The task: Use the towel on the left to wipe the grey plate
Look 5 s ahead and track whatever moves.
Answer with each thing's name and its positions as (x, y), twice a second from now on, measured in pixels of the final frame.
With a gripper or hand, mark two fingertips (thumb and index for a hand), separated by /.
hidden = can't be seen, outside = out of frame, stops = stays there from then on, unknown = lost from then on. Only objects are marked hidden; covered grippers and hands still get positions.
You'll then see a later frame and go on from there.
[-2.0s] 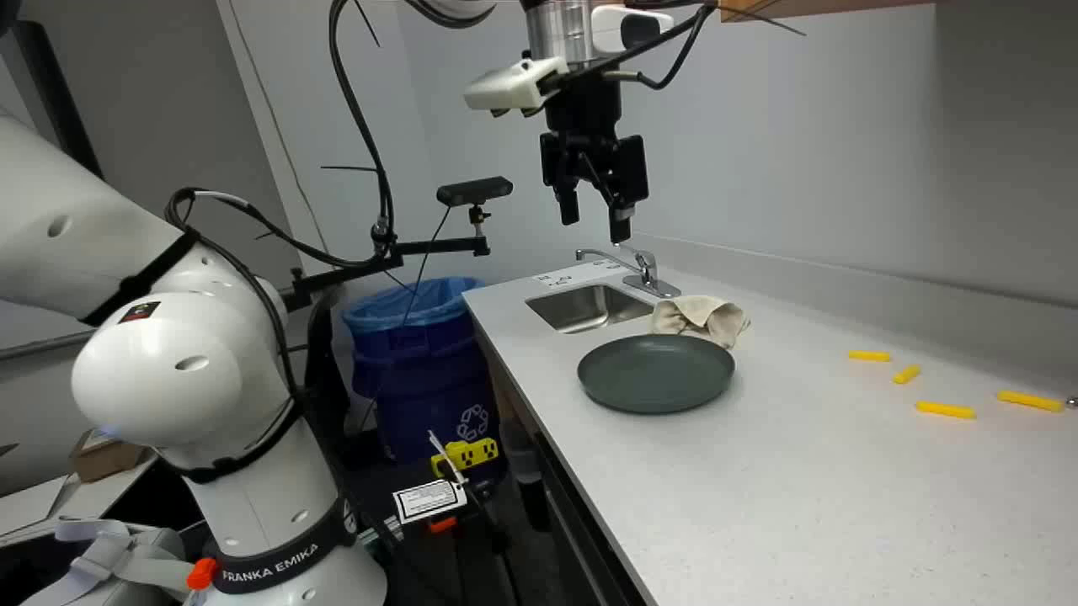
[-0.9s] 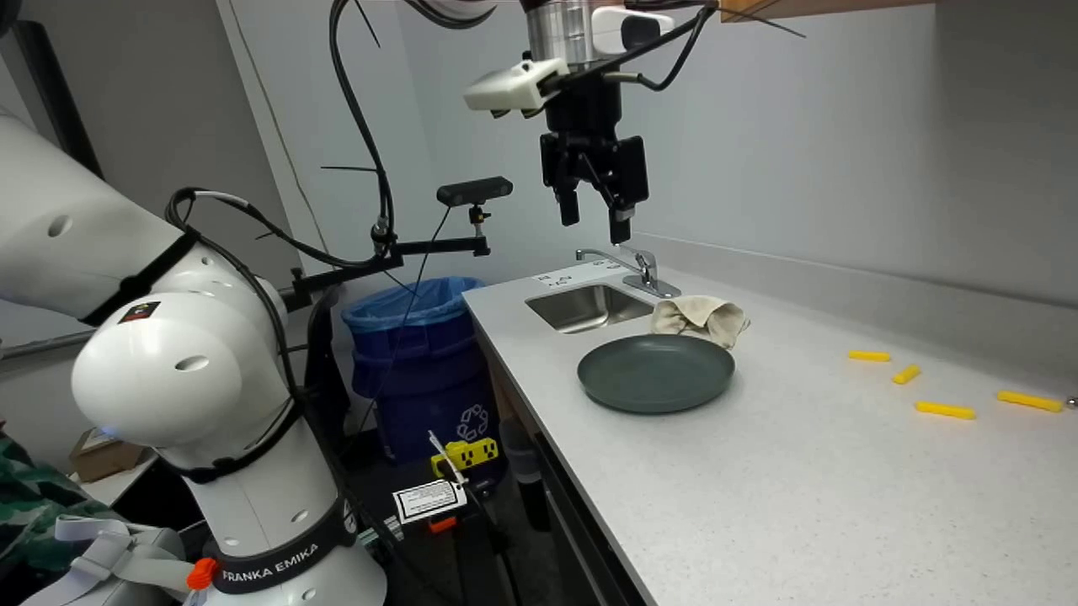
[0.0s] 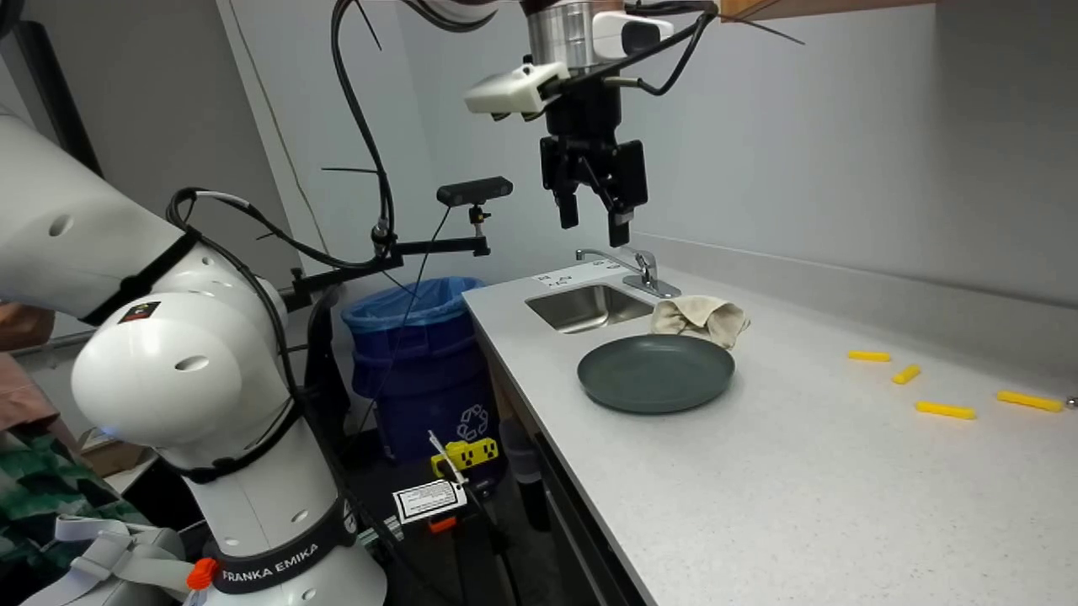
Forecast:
operator's hand: (37, 300)/(57, 308) (45, 292)/(67, 302) (76, 291)/(98, 302) (108, 290)/(131, 304) (112, 303)/(138, 319) (41, 355)/(72, 371) (57, 358)/(87, 373) (117, 336)/(141, 348) outside outside outside
gripper: (620, 244)/(574, 229) (633, 257)/(586, 241) (640, 261)/(593, 245) (637, 261)/(588, 250) (652, 255)/(600, 250) (652, 258)/(601, 252) (659, 260)/(605, 257) (689, 249)/(638, 258) (699, 239)/(653, 251) (694, 276)/(651, 284) (696, 298)/(653, 303)

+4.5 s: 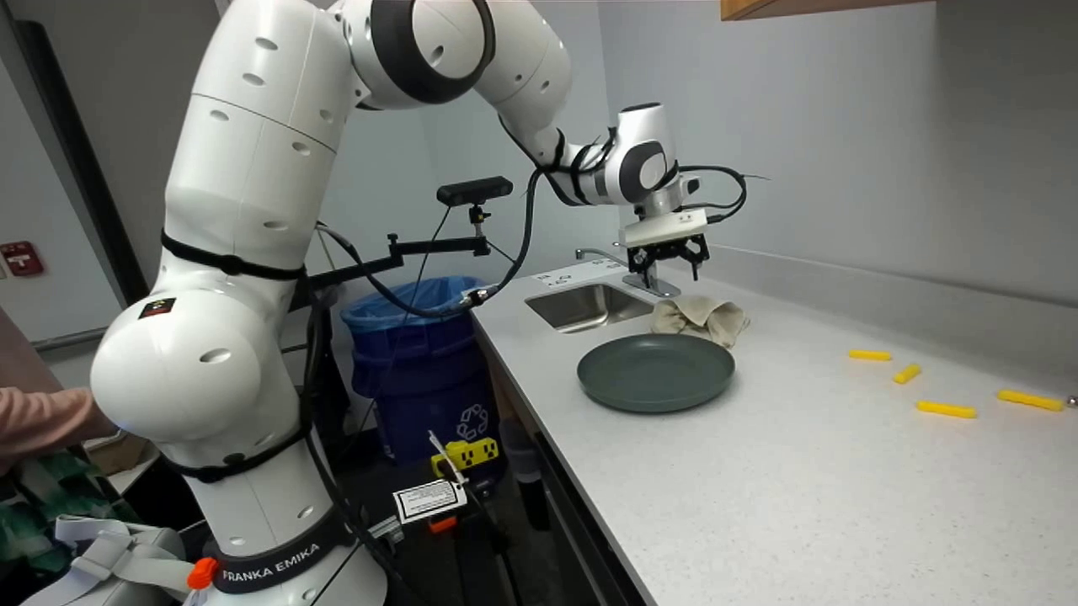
beige towel: (701, 320) (701, 321) (702, 322) (705, 323) (714, 319) (710, 296) (693, 268) (675, 259) (656, 273) (646, 282) (643, 283)
operator's hand: outside outside outside (135, 414)/(158, 431) outside (91, 327)/(121, 332) outside outside outside outside (24, 293)/(67, 301)
gripper: (694, 278)/(651, 286) (696, 298)/(653, 304) (698, 312)/(656, 316) (701, 320)/(666, 323) (704, 311)/(693, 312) (699, 272)/(697, 273) (693, 221)/(691, 221) (671, 207)/(668, 208) (655, 224)/(653, 225) (642, 236)/(639, 236) (640, 237)/(637, 237)

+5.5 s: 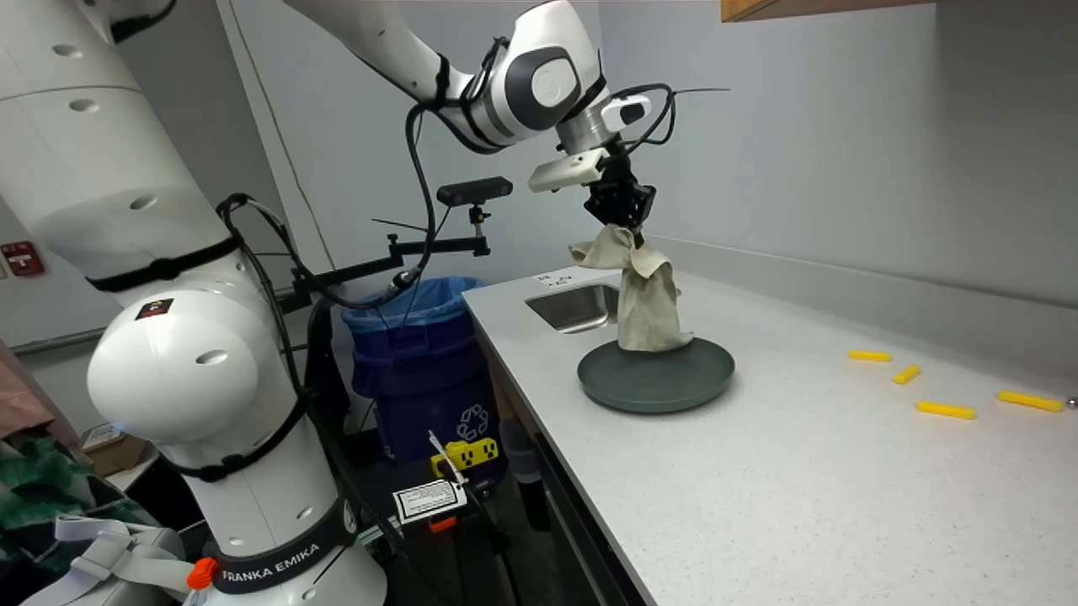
beige towel: (640, 290) (635, 300) (629, 310) (628, 312) (628, 313) (655, 314) (660, 328) (658, 338) (653, 344) (649, 349) (642, 351)
operator's hand: outside outside (49, 402)/(88, 412) (25, 335)/(68, 330) (52, 316)/(100, 325) (64, 358)/(97, 375) (20, 412)/(61, 425) (54, 436)/(94, 449) (73, 426)/(107, 440) (92, 417)/(120, 430) (71, 413)/(96, 427)
gripper: (639, 245)/(637, 245) (630, 259)/(628, 259) (624, 263)/(622, 263) (623, 263)/(621, 263) (623, 265)/(621, 265) (662, 268)/(660, 268) (676, 306)/(674, 305) (684, 335)/(682, 335) (690, 368)/(688, 368) (686, 370)/(685, 369) (654, 360)/(653, 359)

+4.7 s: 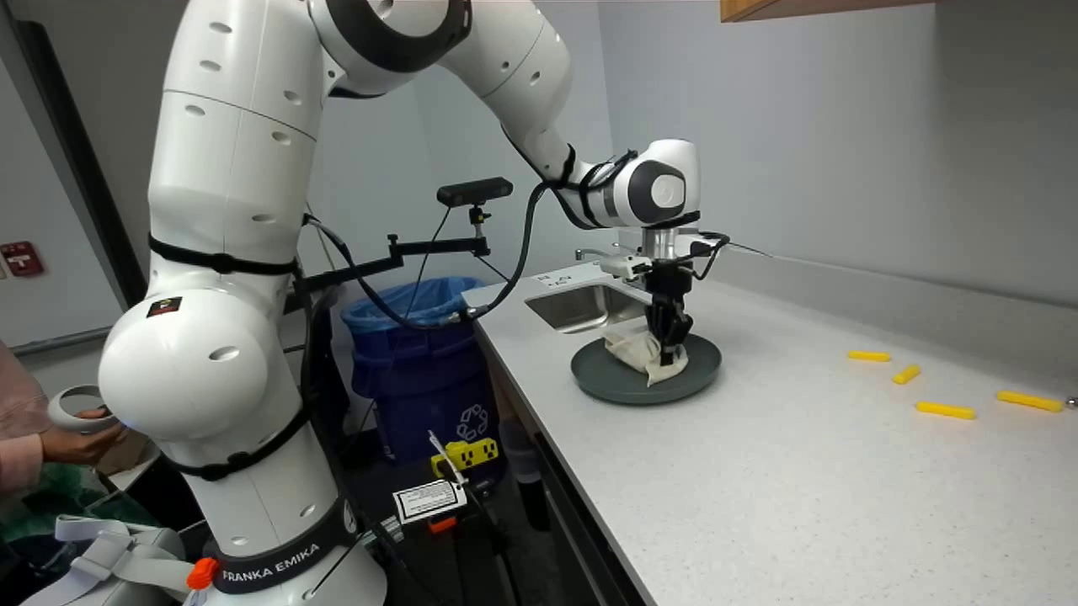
beige towel: (647, 352) (638, 351) (628, 349) (618, 345) (636, 341) (660, 335) (649, 335) (608, 340) (600, 344) (647, 327) (702, 288)
operator's hand: (101, 412)/(126, 426) (45, 414)/(70, 429) (25, 407)/(51, 424) (98, 379)/(123, 401) (113, 365)/(138, 380) (41, 377)/(73, 389) outside (13, 365)/(52, 380) (39, 345)/(84, 345) (32, 325)/(91, 310) outside
gripper: (666, 365)/(665, 364) (659, 360)/(658, 359) (647, 359)/(646, 358) (637, 355)/(635, 354) (640, 323)/(639, 322) (682, 309)/(681, 309) (678, 314)/(677, 315) (603, 333)/(601, 333) (592, 332)/(591, 332) (662, 284)/(661, 284) (707, 236)/(706, 237)

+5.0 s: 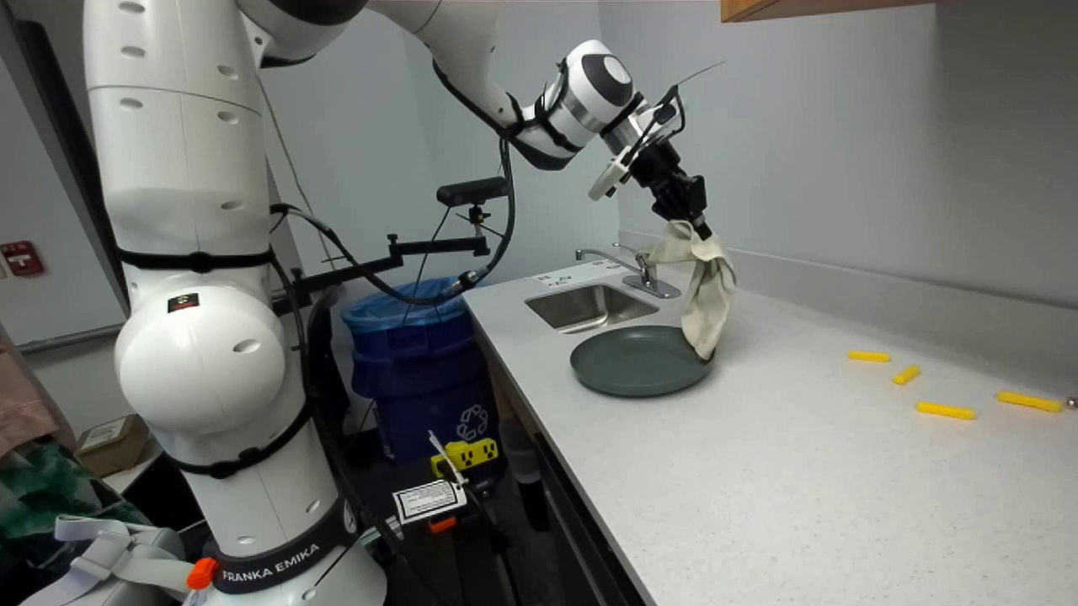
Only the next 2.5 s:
beige towel: (702, 288) (713, 285) (712, 320) (709, 358) stops
gripper: (707, 236)/(706, 237) (719, 230)/(718, 231) (724, 218)/(723, 219) (719, 209)/(715, 221) (704, 211)/(695, 225) (700, 219)/(688, 224)

